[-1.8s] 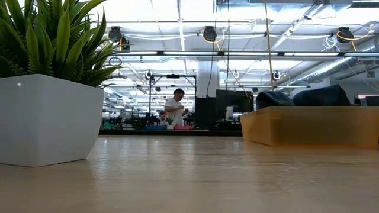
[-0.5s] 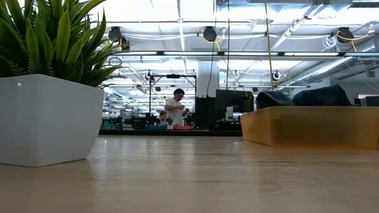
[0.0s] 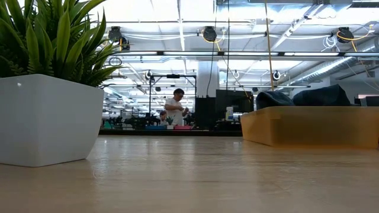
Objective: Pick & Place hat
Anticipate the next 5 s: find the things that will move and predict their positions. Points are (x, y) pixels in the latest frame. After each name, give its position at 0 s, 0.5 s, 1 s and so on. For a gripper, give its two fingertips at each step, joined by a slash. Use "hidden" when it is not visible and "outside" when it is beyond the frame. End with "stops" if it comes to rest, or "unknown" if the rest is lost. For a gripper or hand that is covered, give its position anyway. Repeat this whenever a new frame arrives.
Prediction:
dark baseball cap: hidden hidden (171, 1) (148, 11) (138, 15) (130, 18) (113, 25) (86, 33) (70, 43) (72, 53) (90, 56)
robot's left gripper: outside outside outside outside outside outside outside (91, 2)/(91, 2) (84, 26)/(85, 26) (83, 29)/(83, 29) (90, 30)/(91, 30)
robot's right gripper: outside outside outside outside outside outside outside outside outside (188, 10)/(193, 19) (130, 11)/(142, 15)

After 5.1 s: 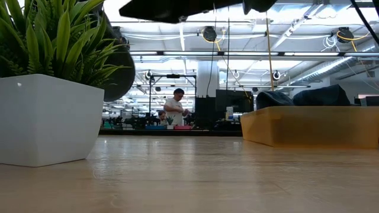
dark baseball cap: (94, 55) (107, 49) (116, 46) (120, 40) (142, 25) (163, 9) hidden hidden hidden hidden hidden
robot's left gripper: (94, 28)/(94, 28) (110, 24)/(110, 24) (119, 21)/(119, 21) (117, 21)/(121, 18) (99, 1)/outside outside outside outside outside outside outside
robot's right gripper: (126, 10)/(139, 14) (129, 24)/(142, 26) (141, 44)/(151, 42) (152, 43)/(152, 43) (180, 18)/(180, 18) outside outside outside outside outside outside

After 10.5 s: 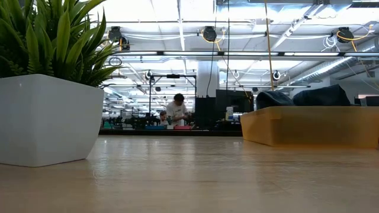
green plant in white pot: (50, 82) (50, 82) (50, 82) (50, 82) (50, 82) (50, 82) (50, 82) (58, 82) (62, 82) stops
robot's left gripper: outside outside outside outside (15, 28)/outside outside outside outside outside (45, 10)/outside (87, 1)/outside
robot's right gripper: outside outside outside outside outside outside outside outside outside outside outside/(219, 4)

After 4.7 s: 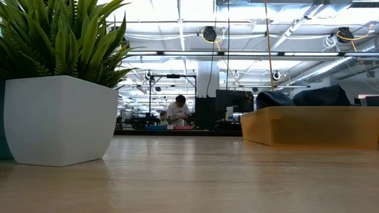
robot's left gripper: outside (91, 9)/outside (91, 21)/(78, 8) (90, 25)/(78, 15) (83, 28)/(69, 16) (81, 35)/(67, 25) (82, 44)/(67, 34) (88, 49)/(77, 39) stops
robot's right gripper: outside outside/(236, 4) outside/(268, 10) (303, 3)/(291, 13) (311, 10)/(300, 19) (313, 31)/(302, 39) (309, 47)/(300, 52) (301, 78)/(296, 81) (297, 57)/(292, 61) (296, 45)/(292, 51) (296, 44)/(292, 51)

